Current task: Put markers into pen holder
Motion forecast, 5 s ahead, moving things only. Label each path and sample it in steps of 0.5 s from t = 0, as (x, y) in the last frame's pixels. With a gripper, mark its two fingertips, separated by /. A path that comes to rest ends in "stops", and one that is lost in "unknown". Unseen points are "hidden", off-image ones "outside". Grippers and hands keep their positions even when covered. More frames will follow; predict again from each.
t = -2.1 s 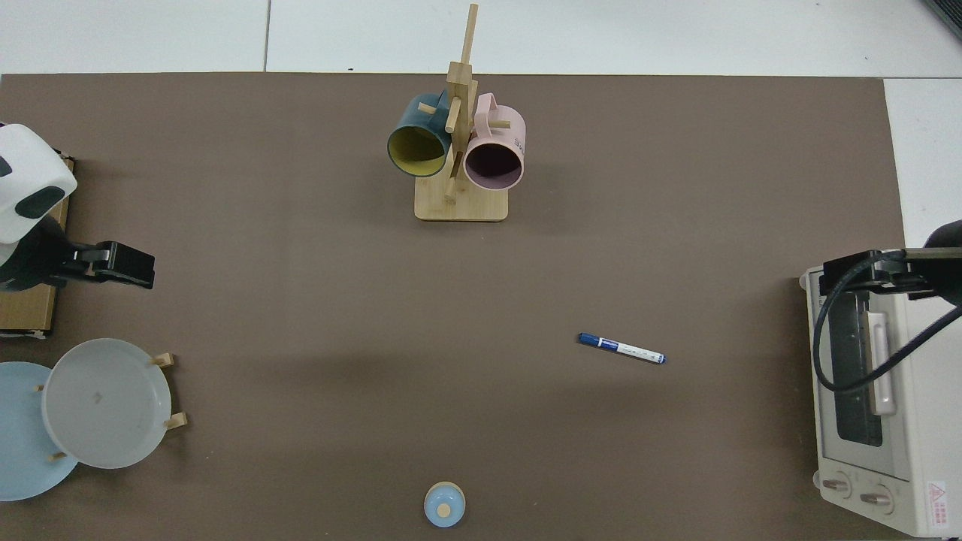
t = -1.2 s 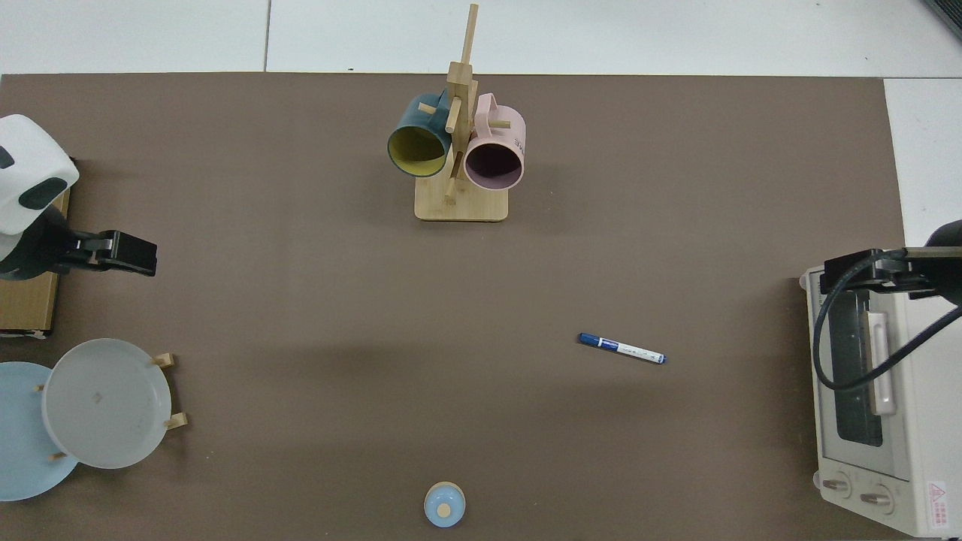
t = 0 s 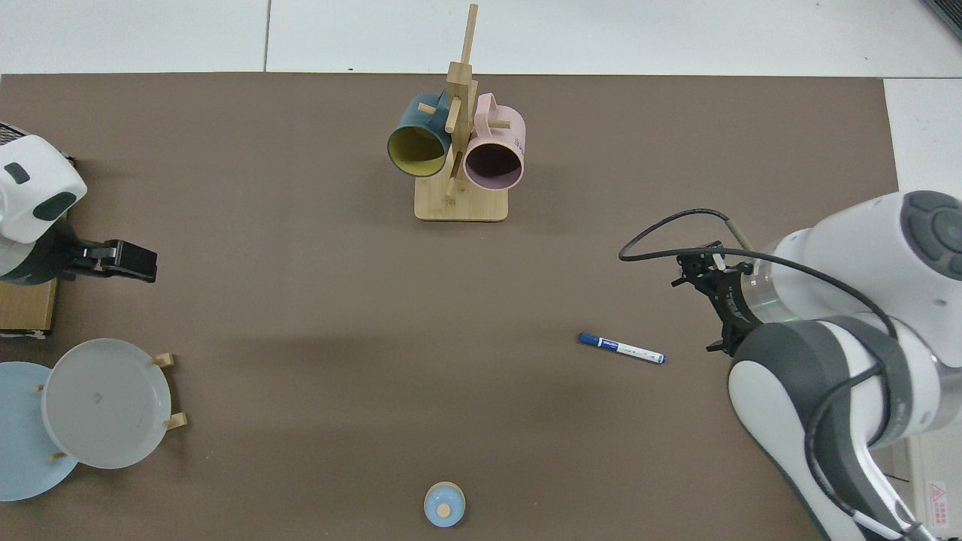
blue and white marker: (622, 349) (622, 349) (622, 349) (622, 349) (622, 350) (622, 353) (594, 326) (519, 303) (404, 312) (351, 302) (331, 284)
robot's left gripper: (151, 275)/(77, 274) (166, 285)/(95, 284) (167, 287)/(96, 286) (167, 289)/(96, 288) (168, 291)/(97, 290) (169, 292)/(98, 291) (169, 296)/(101, 286) (175, 293)/(121, 261) (177, 257)/(144, 190) (218, 290)/(228, 208) (264, 314)/(294, 238)
robot's right gripper: (709, 346)/(677, 287) (677, 364)/(667, 306) (648, 377)/(642, 323) (651, 381)/(646, 328) (653, 375)/(647, 334) (649, 358)/(647, 348) (631, 318)/(629, 307) (548, 303)/(546, 290) (433, 323)/(433, 309) (379, 307)/(381, 293) (357, 310)/(361, 296)

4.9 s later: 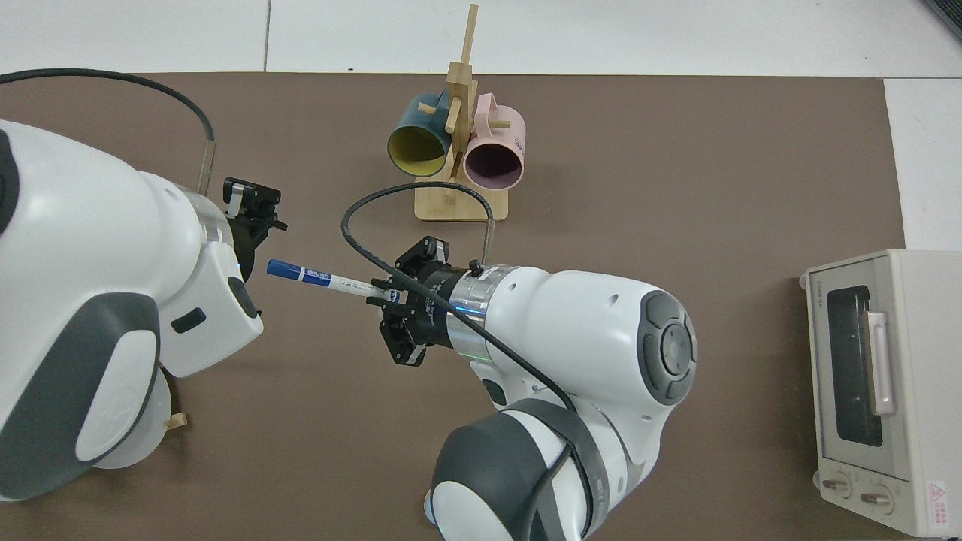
blue and white marker: (334, 281) (320, 294) (294, 288) (191, 272) (64, 265) hidden hidden hidden hidden hidden hidden
robot's left gripper: (260, 311)/(288, 234) (287, 297)/(298, 270) (279, 290)/(285, 277) (159, 274)/(163, 260) outside outside outside outside outside outside outside
robot's right gripper: (363, 305)/(366, 292) (358, 309)/(361, 295) (356, 314)/(360, 296) (503, 363)/(475, 294) (753, 351)/(686, 307) (908, 348)/(824, 334) outside/(895, 322) (944, 305)/(858, 311) stops

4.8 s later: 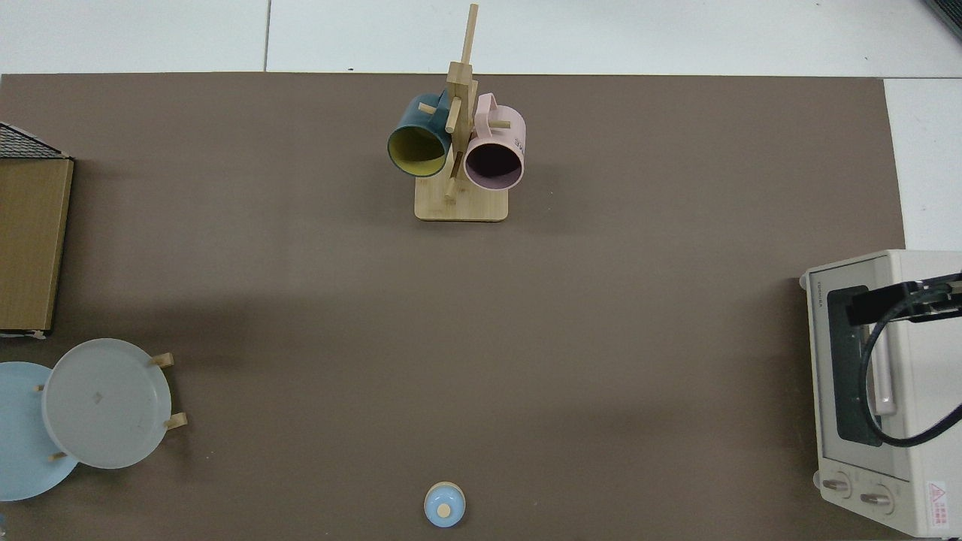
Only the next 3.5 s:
robot's left gripper: outside outside (123, 276)/(67, 238) (160, 253)/(96, 234) (163, 246)/(95, 228) (160, 278)/(83, 267) stops

